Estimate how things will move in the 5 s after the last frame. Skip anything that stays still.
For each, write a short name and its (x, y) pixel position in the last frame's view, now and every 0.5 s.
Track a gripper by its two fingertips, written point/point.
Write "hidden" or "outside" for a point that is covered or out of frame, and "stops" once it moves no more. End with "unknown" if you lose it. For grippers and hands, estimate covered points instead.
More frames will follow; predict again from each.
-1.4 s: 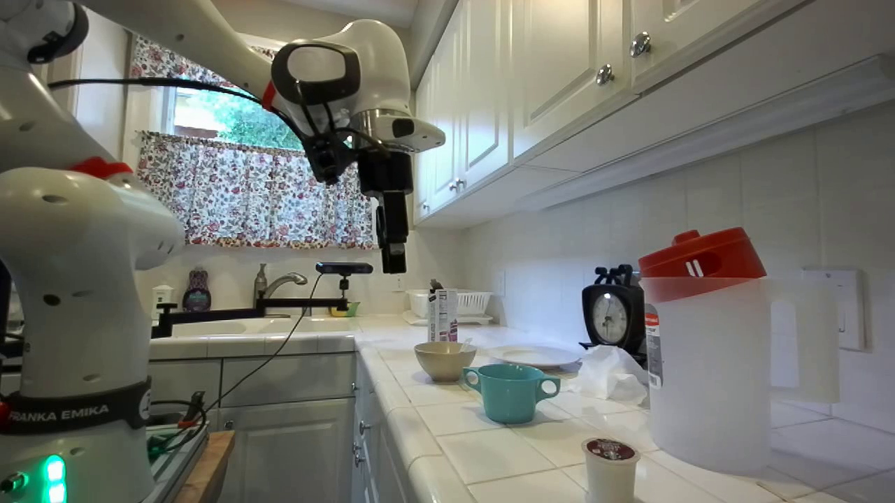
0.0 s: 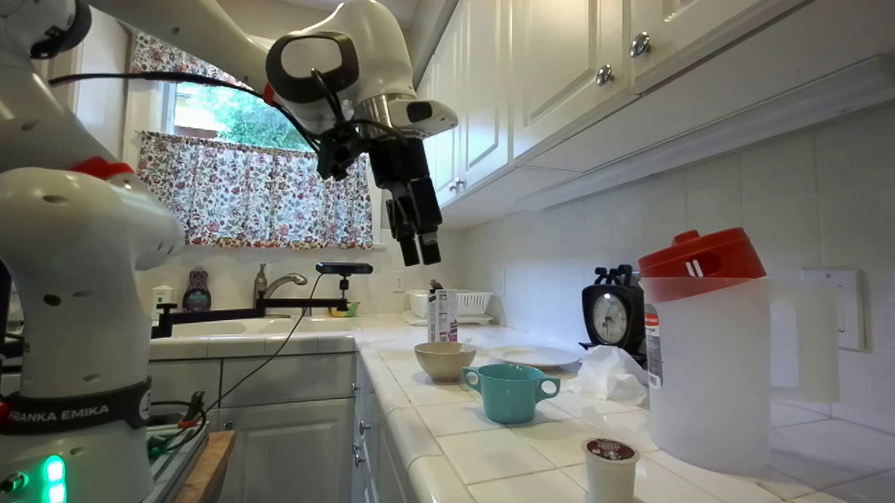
gripper: (434, 263)/(414, 265) (451, 264)/(421, 262) (457, 260)/(423, 253) (488, 262)/(446, 253) (490, 263)/(448, 255) (510, 260)/(465, 253) (526, 260)/(479, 253) (517, 277)/(473, 262) (498, 283)/(459, 261) (485, 292)/(453, 265) (483, 310)/(456, 279)

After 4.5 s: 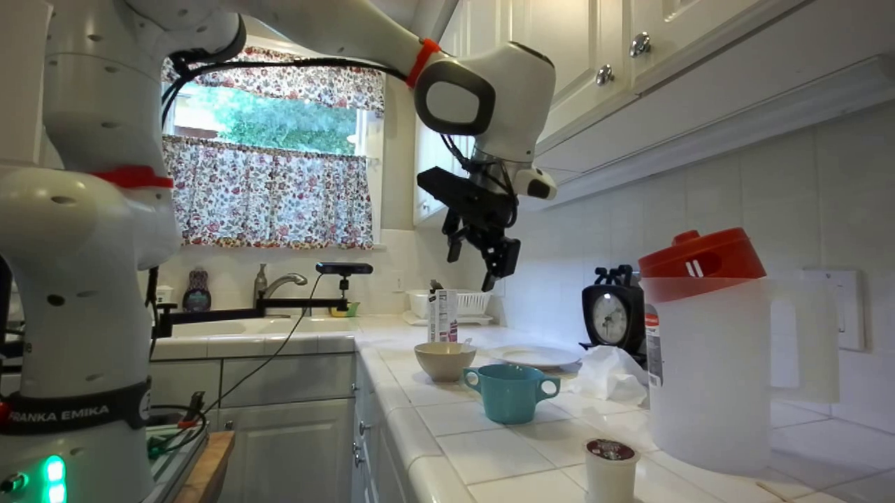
gripper: (485, 291)/(453, 264) (483, 309)/(456, 278) (485, 313)/(460, 281) (481, 316)/(458, 283) (478, 324)/(461, 287) (476, 327)/(464, 289) (467, 337)/(459, 296) (471, 342)/(464, 301) (475, 352)/(467, 312) (475, 353)/(467, 315) (470, 352)/(465, 329)

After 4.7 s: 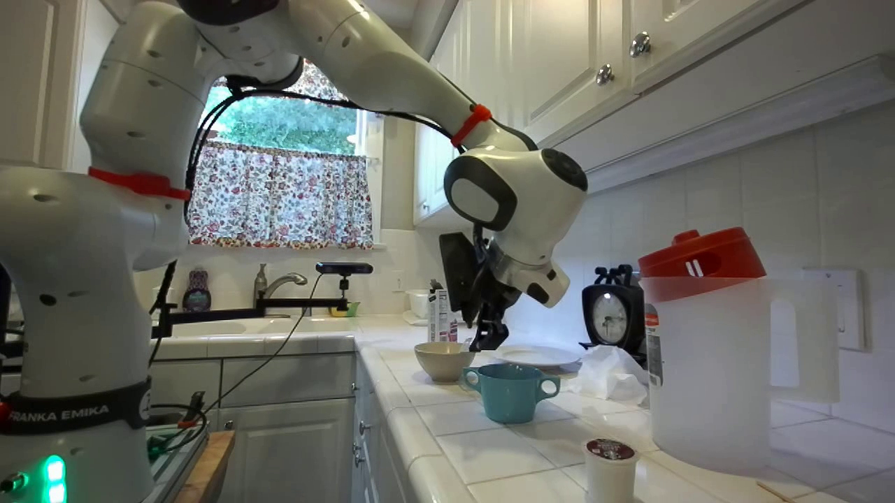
gripper: (473, 352)/(466, 322) (469, 353)/(464, 328) (467, 354)/(462, 330) (462, 354)/(458, 333) (461, 349)/(459, 338) (459, 345)/(459, 344) stops

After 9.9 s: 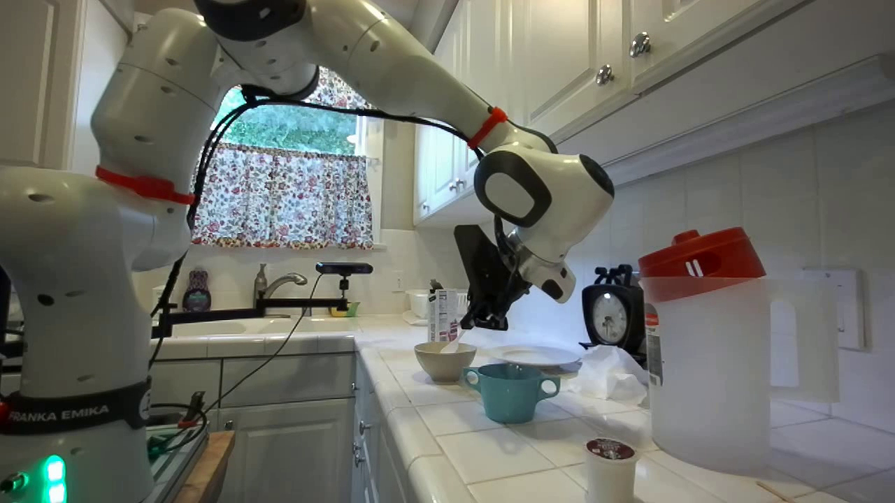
white plastic spoon: (453, 342) (454, 340) (454, 337) (456, 329) (456, 321) (458, 313) hidden hidden hidden hidden hidden
gripper: (464, 329)/(464, 328) (466, 326)/(465, 325) (467, 324)/(467, 323) (469, 318)/(468, 316) (468, 310)/(468, 309) (468, 303)/(467, 302) (468, 301)/(468, 299) (469, 298)/(468, 297) (469, 300)/(469, 299) (469, 301)/(469, 300) (464, 309)/(464, 308)

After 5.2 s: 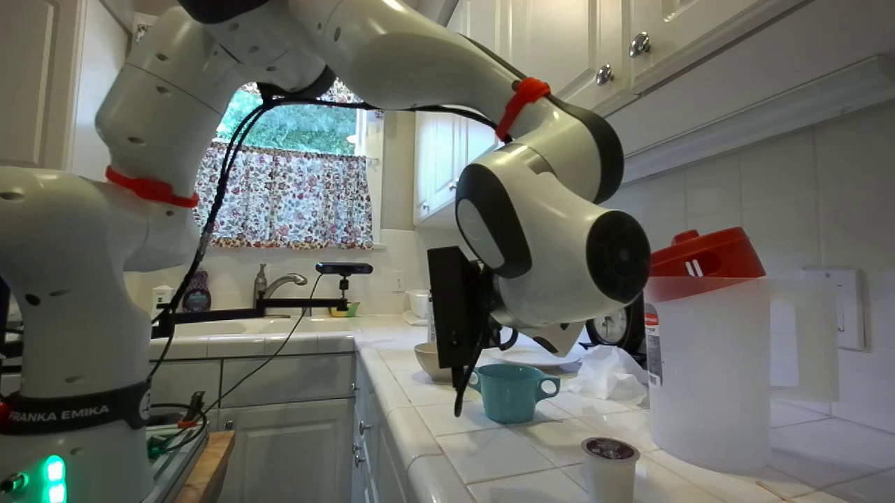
gripper: (462, 314)/(461, 313) (457, 319)/(457, 317) (452, 322)/(452, 320) (448, 329)/(448, 327) (454, 330)/(454, 328) (462, 328)/(462, 326) (482, 317)/(482, 315) (503, 306)/(503, 304) (514, 317)/(515, 315) (511, 334)/(512, 332) (502, 345)/(502, 343)

